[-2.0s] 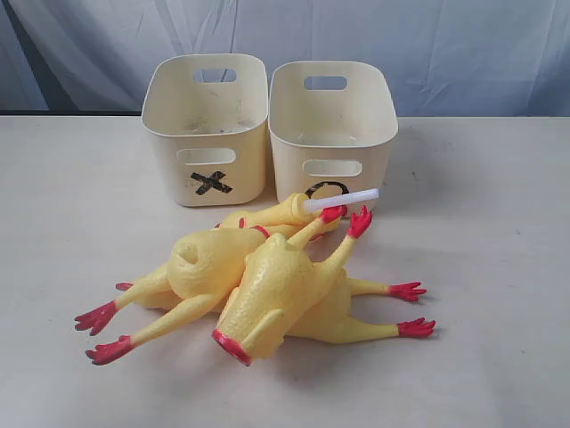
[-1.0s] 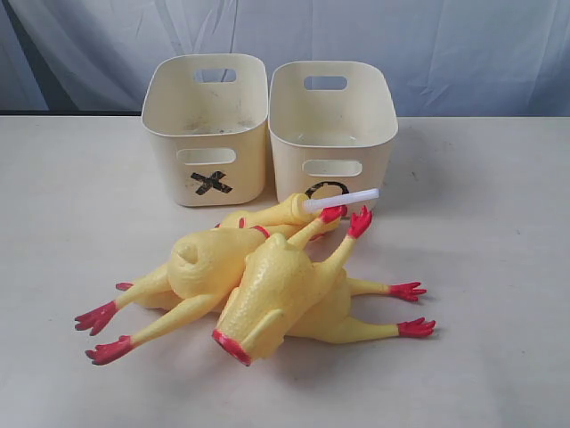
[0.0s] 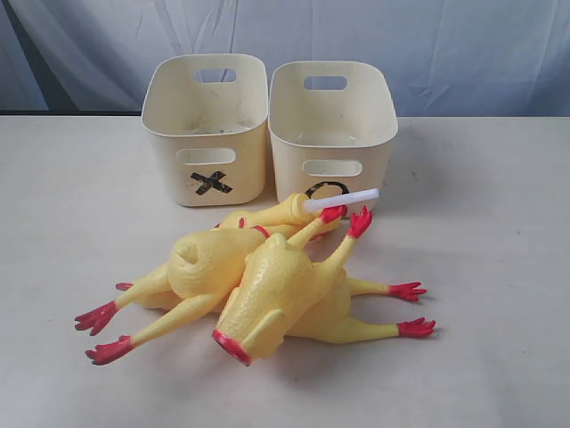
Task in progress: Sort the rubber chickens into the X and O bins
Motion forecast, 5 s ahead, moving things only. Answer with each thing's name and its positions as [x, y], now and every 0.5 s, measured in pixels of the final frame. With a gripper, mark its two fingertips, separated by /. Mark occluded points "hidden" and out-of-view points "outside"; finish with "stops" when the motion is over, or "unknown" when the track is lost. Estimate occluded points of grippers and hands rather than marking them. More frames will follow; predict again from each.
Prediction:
robot's left gripper: outside outside outside outside outside outside [82, 249]/[83, 249] [117, 276]/[117, 276] [134, 195]/[135, 195] [112, 280]/[112, 280] [109, 350]/[109, 350]

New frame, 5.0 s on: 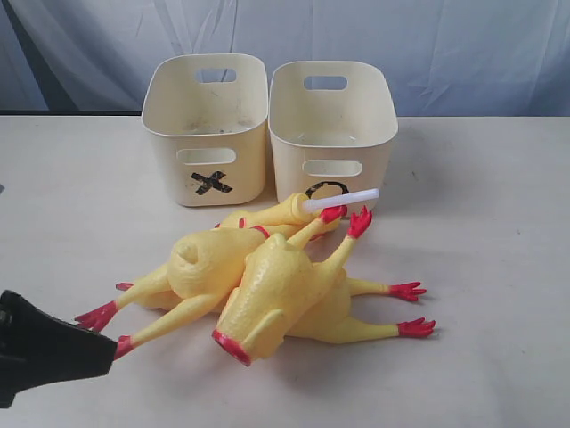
robot's left gripper: [112, 354]/[113, 354] [162, 327]/[162, 327] [200, 385]/[200, 385] [211, 324]/[224, 388] [229, 321]/[223, 385] [234, 335]/[231, 395] [278, 228]/[307, 297] [242, 193]/[314, 259] [247, 222]/[313, 285] [255, 237]/[318, 299] [259, 242]/[313, 295]

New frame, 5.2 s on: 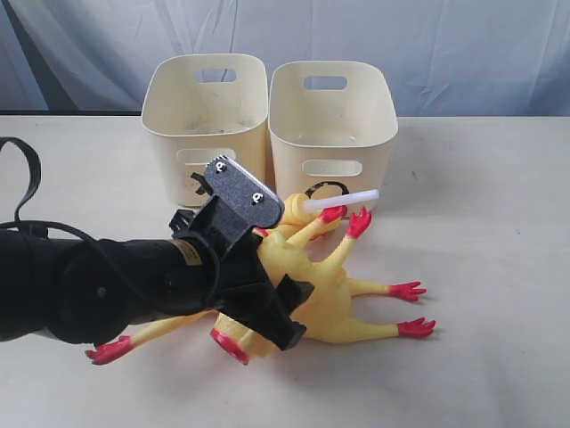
headless rubber chicken body: [282, 288] [281, 286] [281, 273] [289, 280] [297, 287] [322, 300] [281, 189] [223, 46] [216, 52] [206, 59] [192, 70]
rubber chicken head with white tube: [287, 210] [286, 210] [278, 203] [277, 208] [275, 212] [278, 213] stops
robot's left gripper: [262, 245]/[309, 292] [267, 252]/[303, 287] [269, 240]/[304, 274] [273, 230]/[307, 264] [286, 243]/[320, 279] [310, 266]/[341, 305] [325, 128]/[360, 164] [205, 4]/[244, 30] [185, 15]/[220, 36] [202, 35]/[233, 56] [173, 39]/[205, 57]

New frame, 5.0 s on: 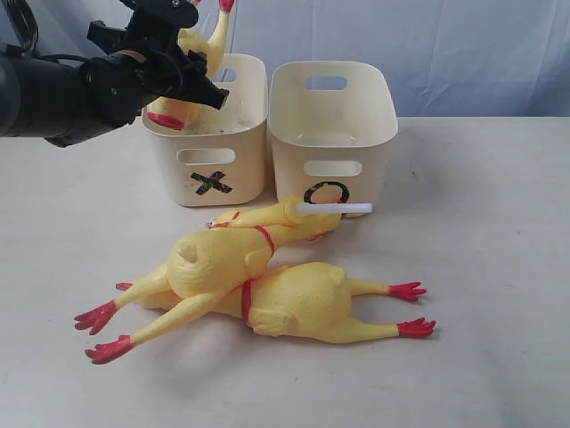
headless rubber chicken body: [192, 70] [192, 72] [200, 110] [208, 144] stops
robot's left gripper: [173, 39]/[205, 57] [175, 47]/[205, 64] [169, 41]/[207, 63] [161, 38]/[211, 62] [184, 26]/[197, 33] [113, 97]/[113, 97] [8, 168]/[8, 168] outside outside outside outside

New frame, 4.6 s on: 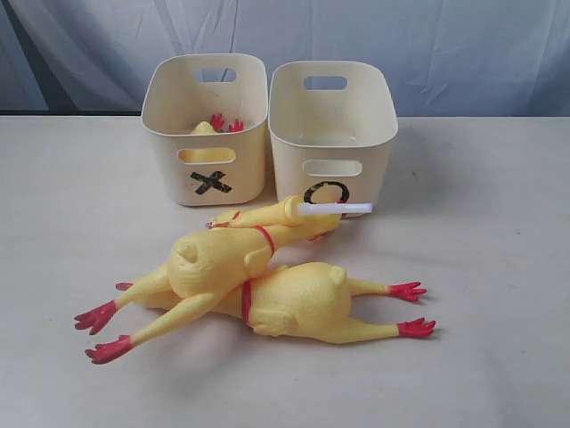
robot's left gripper: outside outside outside outside outside outside [134, 172]/[134, 173] [236, 170]/[249, 209] [282, 165]/[307, 219] [284, 183]/[310, 233] [290, 182]/[316, 230]
robot's right gripper: outside outside outside outside [528, 200]/[528, 200] [424, 261]/[424, 261] [421, 251]/[421, 251] [426, 227]/[426, 227] [424, 224]/[424, 224] stops

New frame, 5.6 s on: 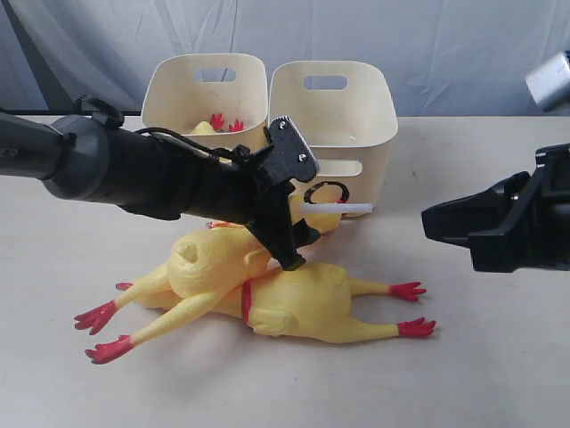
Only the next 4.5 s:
rubber chicken head with white tube: [281, 213] [281, 214] [282, 214] [283, 194] [285, 150] [228, 82] [210, 57] [198, 57] [186, 69] [199, 95]
robot's left gripper: [291, 191]/[315, 237] [289, 198]/[309, 234] [289, 199]/[305, 231] [291, 190]/[306, 218] [295, 137]/[313, 165] [231, 67]/[258, 91] [220, 14]/[250, 32] [206, 18]/[234, 25] [185, 36]/[215, 44] [160, 33]/[207, 43]

